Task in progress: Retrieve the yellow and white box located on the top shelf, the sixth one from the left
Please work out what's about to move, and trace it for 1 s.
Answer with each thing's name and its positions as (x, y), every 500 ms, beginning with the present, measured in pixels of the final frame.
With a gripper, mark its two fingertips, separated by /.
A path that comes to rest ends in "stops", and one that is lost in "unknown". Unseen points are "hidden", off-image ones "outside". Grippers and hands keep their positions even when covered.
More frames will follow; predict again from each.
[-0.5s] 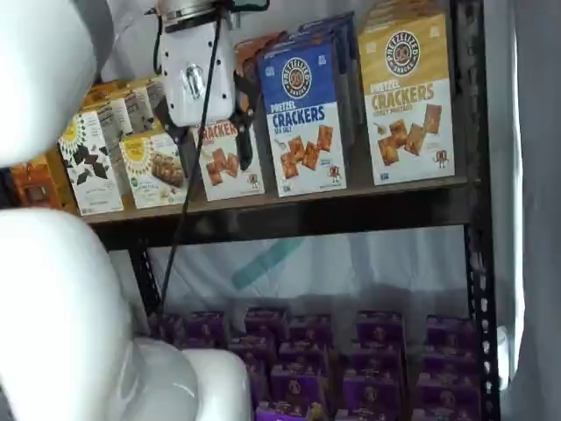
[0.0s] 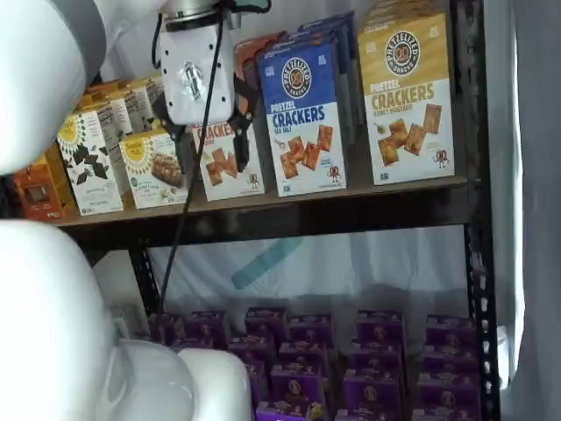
white gripper with black fingers: (183, 175)/(241, 172) (209, 169)/(267, 161) (258, 148)/(313, 134)

